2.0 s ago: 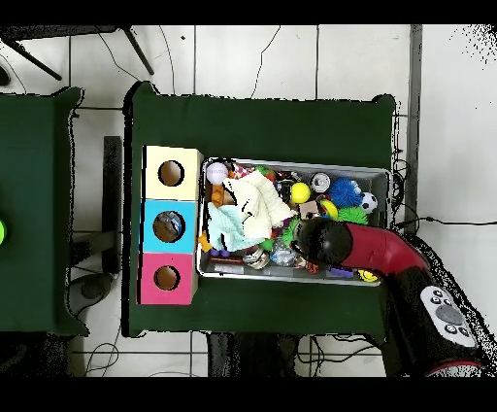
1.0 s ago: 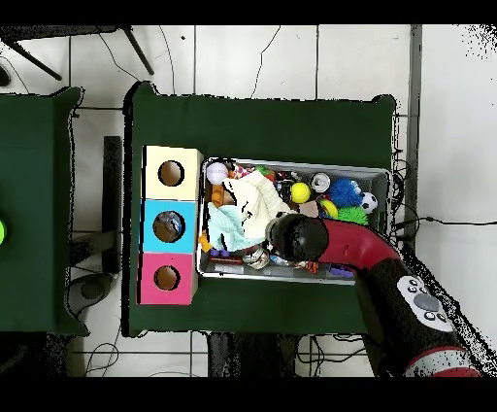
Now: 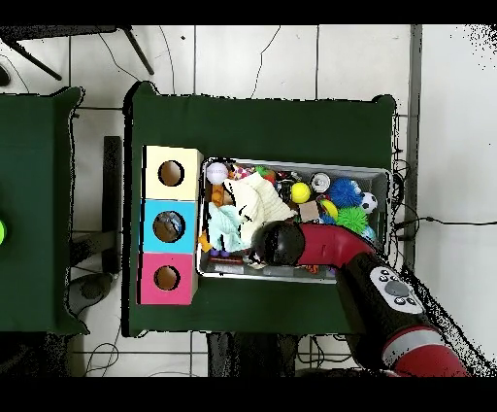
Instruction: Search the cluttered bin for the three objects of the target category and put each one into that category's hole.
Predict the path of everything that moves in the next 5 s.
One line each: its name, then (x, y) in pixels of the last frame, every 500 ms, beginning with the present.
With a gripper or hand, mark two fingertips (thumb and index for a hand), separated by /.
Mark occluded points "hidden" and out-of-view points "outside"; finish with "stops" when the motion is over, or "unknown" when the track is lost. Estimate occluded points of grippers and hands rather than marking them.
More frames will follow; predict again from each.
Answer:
crushed clear plastic bottle: hidden hidden hidden (283, 253) (283, 253) (283, 253) (283, 253) (282, 254) (280, 255) (275, 254) (272, 255)
gripper: (259, 252)/(264, 238) (265, 251)/(269, 238) (278, 258)/(282, 245) (286, 263)/(291, 250) (287, 262)/(292, 249) (290, 261)/(295, 248) (290, 263)/(296, 251) (287, 263)/(293, 251) (284, 263)/(289, 251) (279, 264)/(285, 252) (268, 267)/(273, 256)

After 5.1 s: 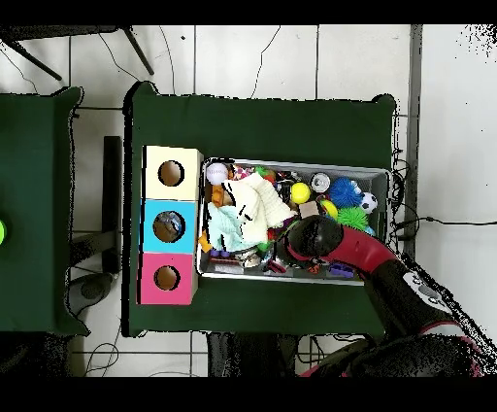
crushed clear plastic bottle: (271, 255) (270, 255) (261, 256) (249, 251) (239, 248) (232, 250) (234, 250) (241, 251) (246, 252) stops
crushed silver can: (248, 258) (248, 258) (239, 259) (224, 258) (216, 255) (213, 256) (214, 257) (218, 256) stops
gripper: (267, 267)/(273, 256) (266, 268)/(272, 256) (257, 267)/(263, 256) (243, 269)/(248, 258) (228, 270)/(233, 258) (220, 272)/(223, 259) (223, 276)/(226, 263) (235, 273)/(237, 260) (248, 265)/(251, 251) (257, 258)/(260, 243) (254, 251)/(258, 237)

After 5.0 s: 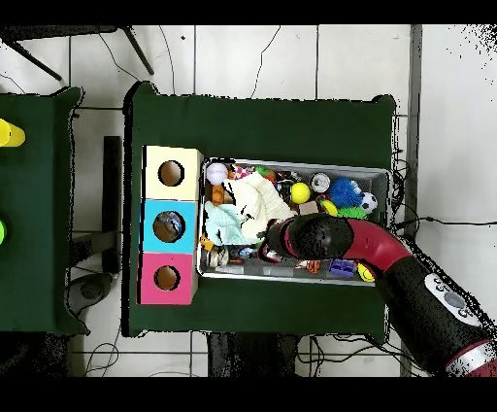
cream cloth: (257, 204) (257, 204) (256, 202) (256, 201) (254, 198) (252, 196) (251, 196) (252, 195) (257, 197) (262, 197) (262, 197)
yellow cup: (8, 133) (8, 133) (6, 138) (3, 148) stops
green bowl: (1, 232) (1, 232) (1, 232) (1, 232) (2, 237) (8, 255) stops
human hand: outside outside outside (5, 150)/(16, 144) outside (6, 260)/(20, 255) outside outside outside outside outside
gripper: (254, 251)/(258, 237) (250, 242)/(254, 228) (246, 233)/(251, 219) (242, 231)/(247, 217) (240, 227)/(245, 213) (240, 217)/(243, 210) (242, 209)/(242, 209) (250, 204)/(250, 204) (281, 184)/(281, 184) (304, 158)/(304, 158) (309, 156)/(309, 156)

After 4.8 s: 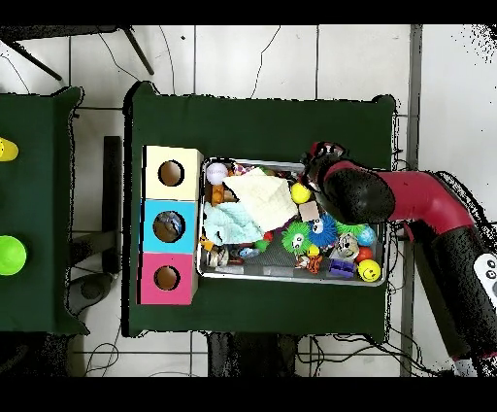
gripper: (308, 155)/(308, 155) (312, 161)/(312, 161) (317, 195)/(317, 195) (303, 213)/(303, 213) (273, 219)/(274, 215) (257, 239)/(260, 224) (259, 253)/(262, 237) (254, 256)/(256, 241) (249, 257)/(251, 242) (246, 253)/(248, 238) (249, 253)/(250, 238)

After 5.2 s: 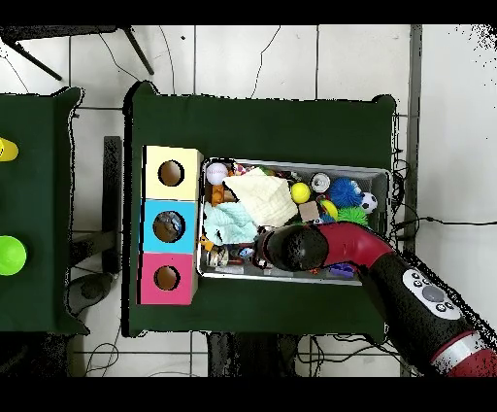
crushed clear plastic bottle: (248, 252) (248, 252) (248, 252) (248, 252) (246, 254) (242, 256) stops
gripper: (253, 255)/(255, 241) (260, 257)/(263, 242) (261, 262)/(263, 247) (262, 263)/(265, 249) (257, 266)/(259, 252) (247, 266)/(250, 252) (245, 265)/(248, 251) (245, 265)/(248, 252) (247, 265)/(250, 251) (248, 258)/(252, 244) (248, 257)/(252, 243)

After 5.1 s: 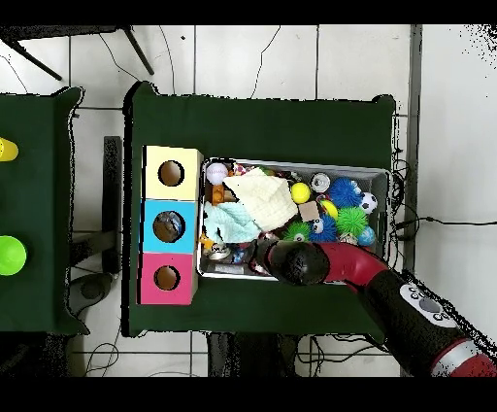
crushed clear plastic bottle: (238, 253) (239, 255) (238, 256) (234, 257) (222, 255) (221, 253) (219, 249) (217, 247) (217, 246) (215, 243) (214, 239)
crushed silver can: (218, 250) (218, 250) (218, 250) (217, 247) (214, 236) stops
light blue cloth: (231, 223) (231, 223) (232, 223) (233, 221) (235, 215) stops
small orange toy: (207, 240) (207, 240) (206, 240) (208, 234) (215, 213) stops
gripper: (247, 257)/(251, 243) (245, 261)/(248, 248) (240, 265)/(243, 251) (240, 263)/(242, 254) (228, 256)/(229, 255) (229, 256)/(229, 254) (228, 253)/(228, 251) (227, 253)/(227, 251) (227, 254)/(227, 253) (226, 249)/(226, 247) (224, 242)/(224, 240)

